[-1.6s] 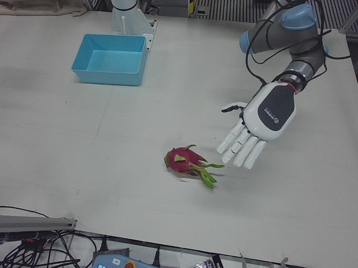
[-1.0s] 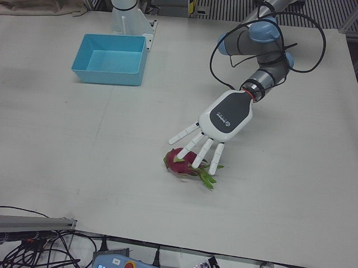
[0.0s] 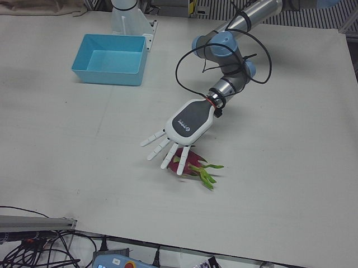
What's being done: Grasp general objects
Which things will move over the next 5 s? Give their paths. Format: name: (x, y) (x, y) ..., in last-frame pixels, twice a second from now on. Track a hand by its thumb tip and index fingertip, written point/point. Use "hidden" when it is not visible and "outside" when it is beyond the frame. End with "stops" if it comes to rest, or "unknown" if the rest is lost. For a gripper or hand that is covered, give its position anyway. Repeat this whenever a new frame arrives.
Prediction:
white five-fingered robot hand: (180, 134)/(142, 145) (174, 137)/(137, 150) (172, 141)/(135, 156) (182, 148)/(145, 165) (187, 152)/(152, 171) (186, 153)/(157, 174) (186, 153)/(162, 177) (185, 153)/(166, 179) (183, 152)/(169, 177) stops

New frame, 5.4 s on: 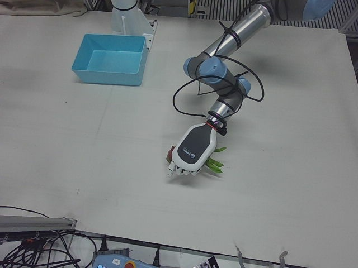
pink dragon fruit with green leaves: (191, 155) (185, 152) (179, 149) (169, 137) (154, 116) (132, 88) (109, 60) (88, 34) (91, 26) (100, 34) (115, 61)
white five-fingered robot hand: (182, 149)/(169, 176) (175, 142)/(161, 174) (169, 135)/(153, 173) (160, 121)/(142, 160) (147, 99)/(127, 138) (126, 70)/(106, 105) (105, 41)/(85, 73) (86, 14)/(65, 43) (91, 8)/(64, 34) (96, 3)/(59, 27) (103, 1)/(50, 24)

